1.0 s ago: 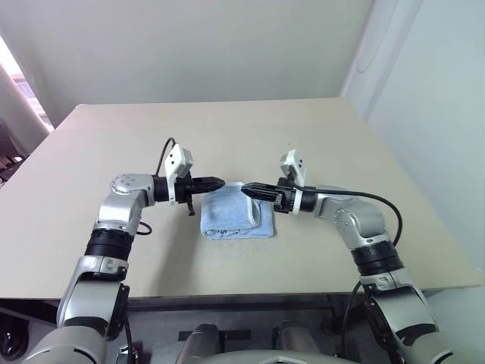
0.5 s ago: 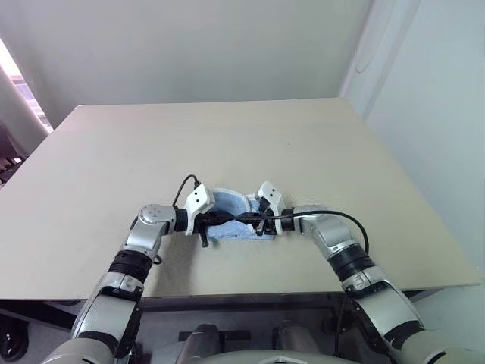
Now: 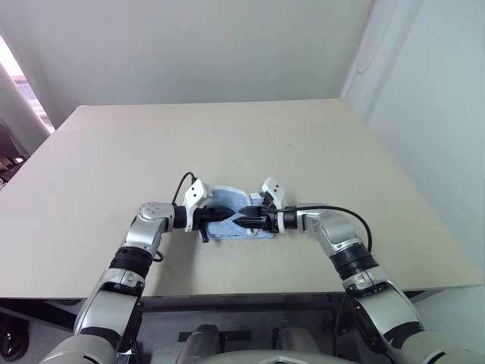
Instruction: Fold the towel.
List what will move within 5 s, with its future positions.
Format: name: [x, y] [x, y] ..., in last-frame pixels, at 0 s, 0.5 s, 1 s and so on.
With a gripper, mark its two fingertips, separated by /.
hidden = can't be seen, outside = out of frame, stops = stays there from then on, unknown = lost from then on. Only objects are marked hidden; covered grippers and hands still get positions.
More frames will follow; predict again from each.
light blue towel: [238, 215] [234, 214] [230, 215] [225, 216] [223, 217] [235, 197] [284, 166] [339, 156] [337, 168] [334, 170] [332, 171]
left gripper: [235, 212]/[233, 214] [222, 211]/[221, 213] [205, 218]/[204, 220] [202, 219]/[200, 221] [201, 217]/[200, 220] [191, 205]/[189, 207] [185, 193]/[183, 195] [191, 195]/[189, 198] [191, 200]/[190, 203] [192, 203]/[190, 205] [192, 205]/[190, 207]
right gripper: [233, 221]/[238, 211] [242, 213]/[252, 208] [255, 209]/[266, 214] [239, 212]/[254, 219] [233, 220]/[243, 223] [246, 200]/[250, 202] [291, 162]/[294, 166] [343, 155]/[345, 160] [341, 176]/[343, 182] [335, 174]/[337, 183] [331, 173]/[336, 186]

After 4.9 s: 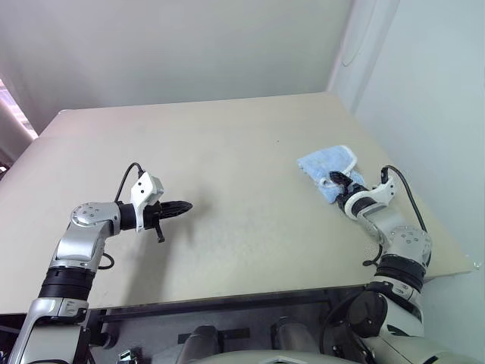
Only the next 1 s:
right gripper: [330, 173]/[333, 184] [337, 174]/[347, 191] [315, 206]/[333, 186]

